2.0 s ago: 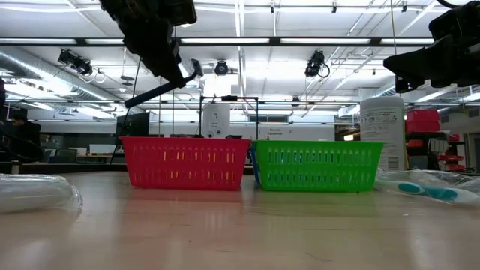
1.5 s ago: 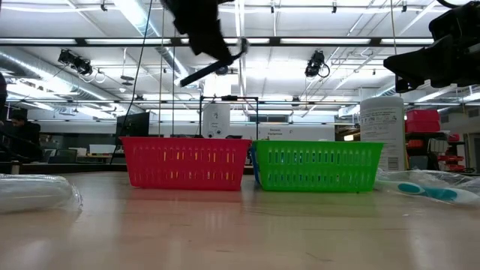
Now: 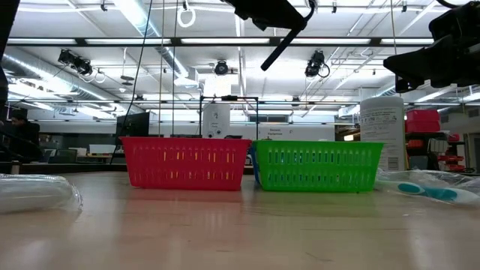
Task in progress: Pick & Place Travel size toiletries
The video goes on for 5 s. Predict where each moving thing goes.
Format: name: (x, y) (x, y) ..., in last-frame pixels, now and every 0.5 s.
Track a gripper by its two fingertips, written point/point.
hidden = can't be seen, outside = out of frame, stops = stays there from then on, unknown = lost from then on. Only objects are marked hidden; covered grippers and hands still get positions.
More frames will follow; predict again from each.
black razor: (290, 35) (299, 74) (302, 104) (301, 105) hidden hidden hidden hidden hidden hidden hidden
robot's left gripper: (305, 25)/(304, 24) (317, 67)/(316, 66) (318, 97)/(317, 96) (317, 98)/(316, 98) (317, 101)/(315, 100) (316, 102)/(314, 101) (305, 91)/(305, 90) (299, 90)/(299, 90) (283, 73)/(283, 73) (282, 73)/(282, 72) (241, 83)/(241, 83)

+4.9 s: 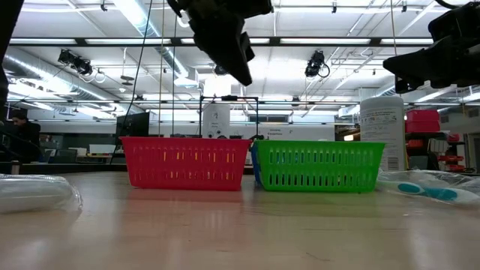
robot's left gripper: (249, 84)/(249, 84) (196, 84)/(196, 84) (120, 96)/(120, 95) (82, 96)/(81, 95) (51, 106)/(50, 105) outside outside outside outside outside outside

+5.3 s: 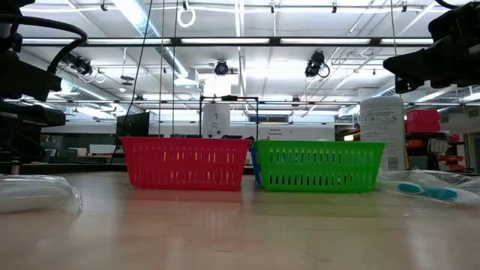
small flat white packet: hidden hidden hidden (9, 141) (60, 75) (106, 73) (150, 87) (174, 98) (190, 97) (208, 96) (212, 105)
robot's left gripper: outside outside outside outside (37, 93)/(20, 89) (89, 80)/(76, 76) (137, 98)/(130, 95) (159, 105)/(155, 104) (181, 101)/(179, 99) (193, 102)/(193, 99) (199, 114)/(198, 111)

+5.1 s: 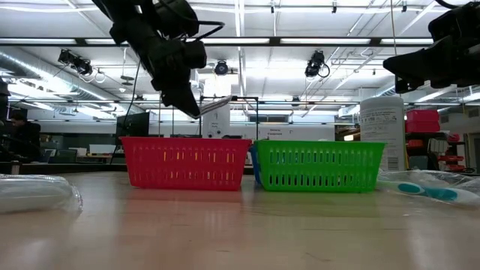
small flat white packet: (213, 106) (215, 109) (216, 130) hidden hidden hidden hidden hidden hidden hidden hidden
robot's left gripper: (199, 117)/(199, 114) (201, 120)/(201, 118) (202, 145)/(202, 143) (201, 147)/(202, 144) (201, 148)/(203, 143) (201, 148)/(203, 143) (201, 146)/(202, 143) (201, 145)/(202, 144) (202, 145)/(202, 144) (197, 140)/(197, 139) (180, 100)/(180, 100)

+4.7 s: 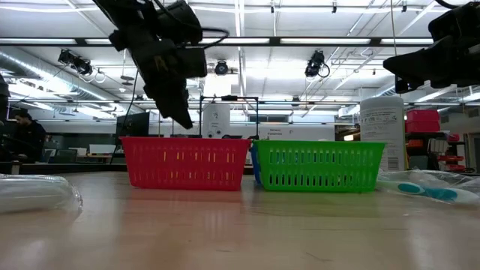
robot's left gripper: (190, 128)/(190, 128) (176, 92)/(176, 92) (127, 92)/(127, 92) (83, 86)/(82, 85) outside outside outside outside outside outside outside

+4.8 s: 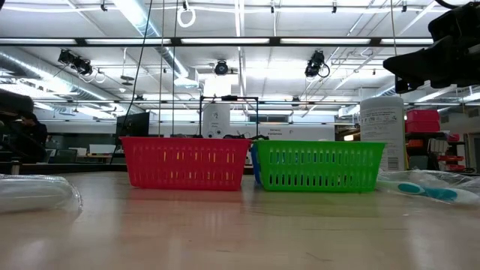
white and red toiletry pack: hidden hidden hidden hidden hidden hidden (48, 95) (139, 70) (179, 62) (210, 60) (204, 84)
robot's left gripper: outside outside outside outside outside outside (38, 118)/(12, 115) (151, 74)/(141, 70) (199, 60)/(195, 57) (210, 65)/(208, 62) (202, 95)/(200, 92)

